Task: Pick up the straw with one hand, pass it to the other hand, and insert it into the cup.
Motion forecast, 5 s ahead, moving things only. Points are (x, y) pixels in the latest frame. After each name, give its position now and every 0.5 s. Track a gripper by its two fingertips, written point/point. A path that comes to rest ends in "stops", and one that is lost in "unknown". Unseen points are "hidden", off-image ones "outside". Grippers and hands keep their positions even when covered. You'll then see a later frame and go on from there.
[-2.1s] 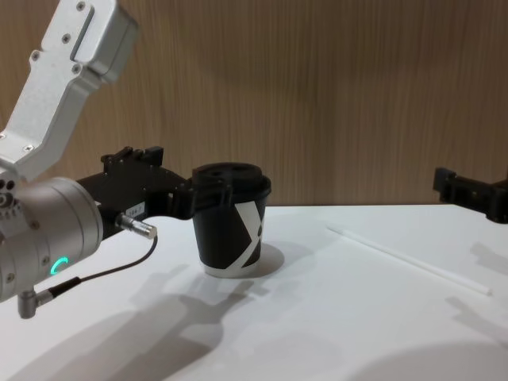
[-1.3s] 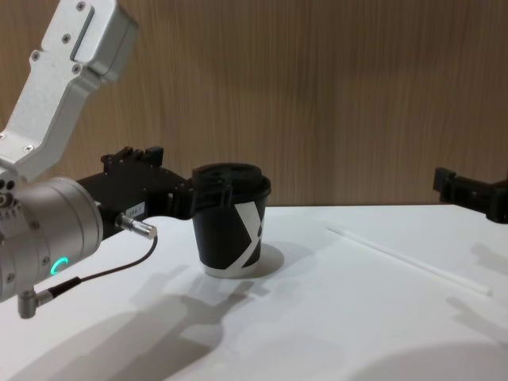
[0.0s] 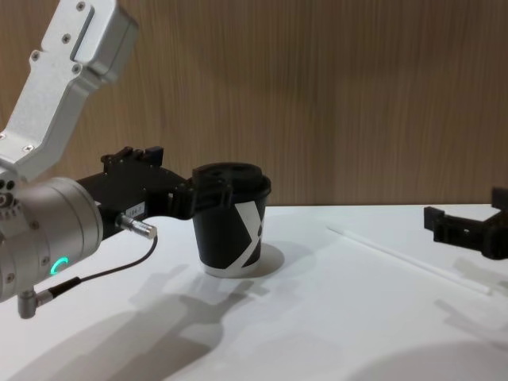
white straw: (409, 259) (409, 259) (409, 259) (409, 259) (409, 259) (409, 259) (409, 259) (409, 259) (409, 259) (409, 260) (398, 221)
right gripper: (429, 218)/(497, 198) (430, 224)/(491, 202) (436, 225)/(492, 202) (432, 239)/(483, 214) (428, 251)/(478, 226) (425, 264)/(473, 240) (422, 275)/(469, 251) (424, 278)/(466, 256) (432, 276)/(455, 264) (441, 276)/(450, 271) (434, 240)/(439, 237)

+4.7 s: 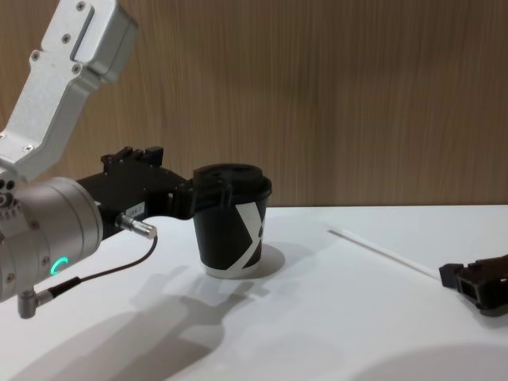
white straw: (409, 261) (391, 195) (372, 129) (354, 63) (328, 51) (310, 60) (303, 61) stops
left gripper: (158, 155)/(227, 191) (158, 155)/(227, 191) (158, 155)/(227, 191) (158, 155)/(227, 191) (158, 155)/(227, 191) (158, 155)/(227, 191) (162, 155)/(231, 190) (171, 149)/(240, 178) (176, 124)/(246, 132) (174, 89)/(242, 78) (178, 64)/(240, 39)
right gripper: (444, 276)/(449, 273) (427, 216)/(433, 213) (411, 157)/(416, 153) (395, 97)/(400, 93) (356, 76)/(361, 71) (334, 83)/(340, 79) (333, 90)/(338, 85) stops

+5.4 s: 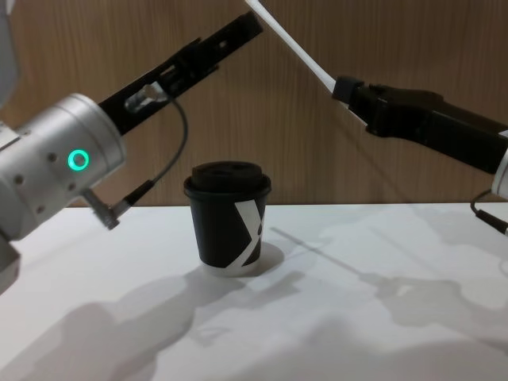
white straw: (306, 60) (306, 60) (306, 60) (306, 60) (306, 60) (303, 67) (301, 76) (297, 77) (276, 65) (251, 55) (238, 60)
left gripper: (197, 48)/(255, 22) (213, 31)/(264, 7) (229, 25)/(278, 1) (250, 23)/(297, 0) (264, 19)/(303, 3) (274, 14)/(299, 5) (283, 10)/(293, 8) (285, 8)/(293, 5) (271, 3)/(279, 2) (252, 0)/(261, 0) (244, 0)/(252, 0)
right gripper: (336, 90)/(341, 86) (336, 90)/(341, 86) (336, 90)/(341, 86) (336, 90)/(341, 86) (336, 90)/(341, 86) (335, 90)/(342, 85) (335, 90)/(343, 85) (320, 88)/(352, 84) (313, 89)/(358, 83) stops

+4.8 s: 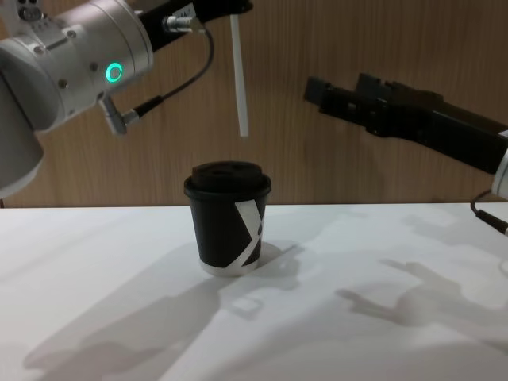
white straw: (238, 54) (237, 68) (234, 69) (230, 71) (229, 73) (232, 77) (234, 81) (240, 85) (245, 101) (245, 164) (245, 164)
left gripper: (241, 0)/(249, 0) (247, 0)/(256, 0) (243, 2)/(252, 2) (240, 4)/(248, 4) (239, 8)/(247, 8) (242, 15)/(250, 16) (244, 23)/(253, 24) (249, 40)/(258, 41) (253, 64)/(267, 66) (241, 70)/(280, 74) (218, 61)/(282, 67)

